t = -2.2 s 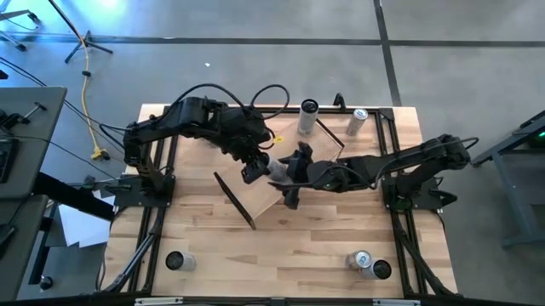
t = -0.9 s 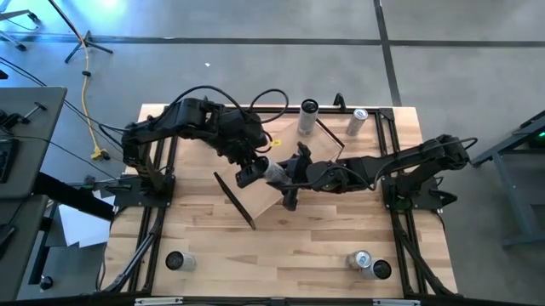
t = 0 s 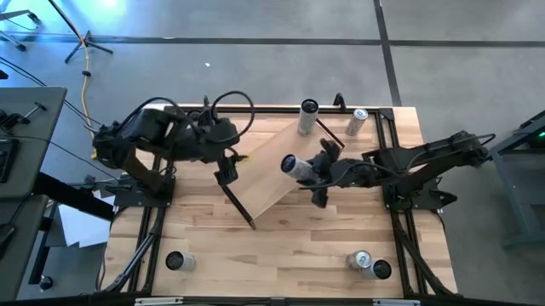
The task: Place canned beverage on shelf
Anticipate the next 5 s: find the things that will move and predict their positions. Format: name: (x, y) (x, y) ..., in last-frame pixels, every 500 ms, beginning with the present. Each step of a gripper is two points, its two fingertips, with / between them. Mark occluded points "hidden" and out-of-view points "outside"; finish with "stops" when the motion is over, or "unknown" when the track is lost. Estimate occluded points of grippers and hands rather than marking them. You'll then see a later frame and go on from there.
silver can with black lid: (298, 168) (318, 174) (322, 168) (326, 162) (332, 159) (340, 164) (327, 161) (326, 150) (324, 139) (327, 140) (323, 137)
robot's left gripper: (240, 136)/(247, 153) (256, 176)/(260, 190) (248, 171)/(251, 185) (250, 165)/(253, 180) (251, 154)/(255, 167) (256, 147)/(258, 159) stops
robot's right gripper: (299, 180)/(303, 165) (317, 185)/(323, 171) (307, 177)/(316, 164) (302, 168)/(310, 157) (333, 174)/(338, 161) (332, 169)/(333, 158) (320, 163)/(324, 152) (318, 149)/(328, 139) (315, 140)/(326, 133) (317, 142)/(328, 134) (313, 139)/(324, 132)

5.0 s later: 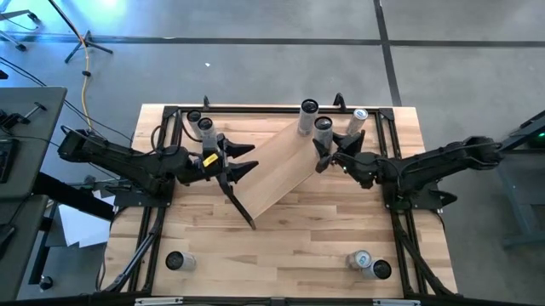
silver can with black lid: (323, 137) (321, 142) (317, 141) (315, 141) (320, 149) stops
robot's right gripper: (313, 139)/(324, 132) (312, 144)/(322, 136) (308, 145)/(317, 136) (306, 146)/(316, 137) (304, 151)/(315, 140) (304, 150)/(316, 139) (302, 152)/(318, 138) (306, 152)/(320, 136) (314, 157)/(327, 140) (320, 167)/(331, 147) (329, 178)/(338, 159)

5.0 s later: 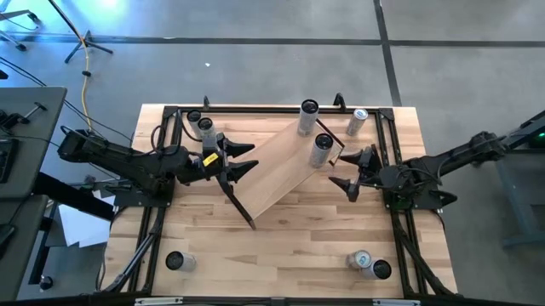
robot's right gripper: (329, 178)/(338, 159) (330, 188)/(335, 176) (330, 185)/(335, 179) (326, 183)/(326, 182) (324, 179)/(324, 179) (320, 172)/(320, 172) (320, 165)/(320, 165) (320, 162)/(320, 162) (320, 157)/(320, 157) (317, 154)/(317, 154) (315, 149)/(315, 149)

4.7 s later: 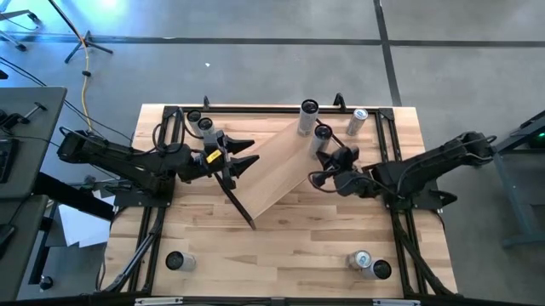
silver can with black lid: (320, 142) (320, 139) (321, 137) (321, 135) (321, 135) (321, 134) (322, 131) stops
robot's right gripper: (316, 152)/(316, 152) (313, 147)/(313, 147) (311, 143)/(311, 143) (309, 156)/(309, 156) (318, 152)/(318, 152) (318, 146)/(318, 146) (319, 142)/(319, 142) (318, 151)/(318, 151) (326, 142)/(326, 142) (324, 138)/(324, 138) (324, 143)/(324, 143)

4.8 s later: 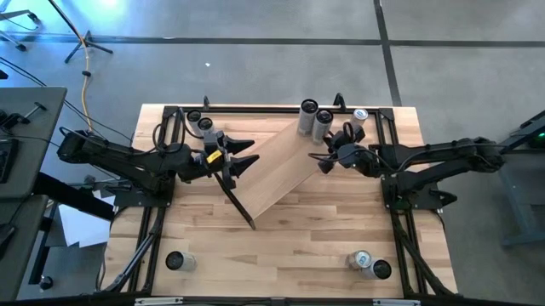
robot's left gripper: (255, 142)/(258, 155) (248, 142)/(247, 156) (236, 132)/(234, 148) (241, 143)/(239, 156) (232, 138)/(232, 153) (233, 133)/(235, 147) (233, 133)/(235, 145) (225, 121)/(233, 128) (204, 108)/(217, 110) (208, 118)/(221, 122) (206, 116)/(221, 121)
robot's right gripper: (323, 138)/(323, 138) (331, 152)/(331, 152) (333, 156)/(333, 156) (325, 155)/(325, 155) (324, 147)/(324, 146) (322, 149)/(326, 140) (321, 152)/(328, 136) (321, 152)/(328, 137) (318, 155)/(326, 140) stops

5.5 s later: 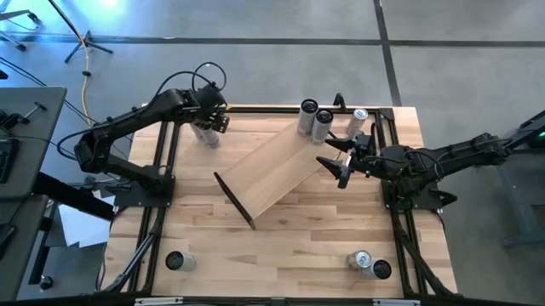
silver can with black lid: (209, 133) (209, 133) (209, 133) (209, 133) (209, 133) (209, 133) (210, 136) (212, 138) (214, 139) (217, 131) (219, 125)
robot's left gripper: (200, 115)/(217, 121) (199, 114)/(219, 121) (202, 118)/(222, 126) (204, 116)/(221, 128) (202, 118)/(216, 133) (203, 121)/(215, 137) (204, 129)/(216, 143) (206, 130)/(217, 144) (208, 133)/(215, 140) (208, 132)/(215, 140) (213, 109)/(221, 117)

